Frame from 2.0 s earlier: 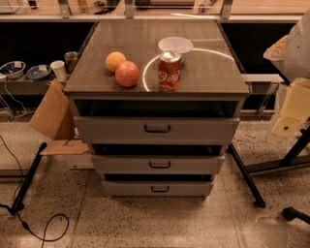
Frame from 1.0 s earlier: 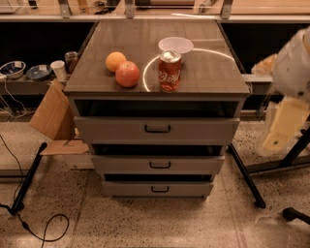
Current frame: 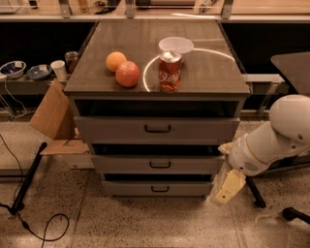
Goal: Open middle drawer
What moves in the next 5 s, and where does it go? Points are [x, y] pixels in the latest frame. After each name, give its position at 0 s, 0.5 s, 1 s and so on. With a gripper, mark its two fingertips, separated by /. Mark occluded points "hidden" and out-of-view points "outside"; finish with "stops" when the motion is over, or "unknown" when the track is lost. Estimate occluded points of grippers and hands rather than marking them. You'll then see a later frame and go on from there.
robot gripper: [217, 201]/[219, 148] [203, 201]/[213, 167] [198, 200]/[210, 172] [195, 199]/[210, 172] [192, 195]/[203, 173] [184, 183]/[192, 170] [175, 173]/[182, 167] [165, 166]/[171, 163] [161, 164]/[166, 163] [156, 162]/[161, 162] [151, 159]/[155, 160]

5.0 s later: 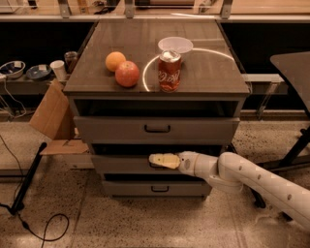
robot gripper: [151, 159]/[155, 160] [146, 156]/[151, 159] [142, 153]/[147, 157] [136, 152]/[142, 157] [131, 152]/[137, 157] [129, 154]/[135, 158] [126, 155]/[133, 159] [125, 156]/[132, 159] [124, 156]/[131, 159] [127, 160]/[134, 161] [129, 161]/[135, 162]

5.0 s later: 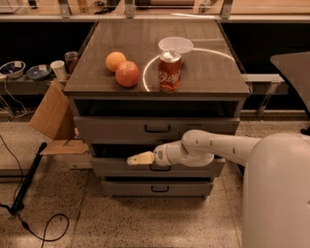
robot gripper: [129, 161]/[135, 162] [129, 161]/[136, 162] [129, 162]/[136, 163] [132, 162]/[138, 163] [135, 161]/[141, 163] [137, 161]/[143, 164] [138, 160]/[143, 163] [142, 157]/[147, 161] [143, 155]/[148, 159] [139, 153]/[144, 158] [135, 153]/[140, 157]

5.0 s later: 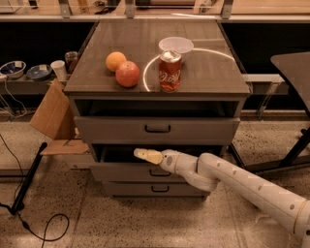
gray drawer with black handle: [158, 164] [158, 164] [158, 164] [158, 164] [158, 166] [158, 167] [158, 170] [158, 173] [158, 175] [158, 177] [158, 178]
robot gripper: [135, 153]/[140, 157] [132, 152]/[138, 157] [133, 154]/[138, 158] [135, 156]/[140, 160] [137, 159]/[142, 163] [139, 164]/[144, 166] [142, 170]/[147, 171] [144, 175]/[149, 175] [147, 181]/[152, 179] [150, 186]/[154, 182] [152, 190]/[156, 185]

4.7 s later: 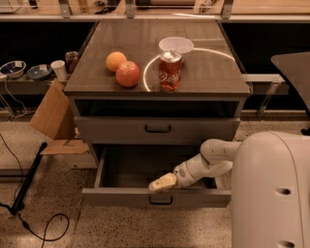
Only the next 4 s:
gray drawer with black handle: [158, 177] [158, 178] [158, 179] [158, 180] [158, 182] [158, 184] [158, 186] stops
robot gripper: [151, 187]/[155, 184] [153, 191]/[157, 186] [155, 194]/[159, 188] [158, 196]/[162, 189] [160, 199]/[163, 192] [161, 203]/[165, 196] [163, 206]/[167, 199] [164, 204]/[168, 198] [163, 196]/[168, 192]

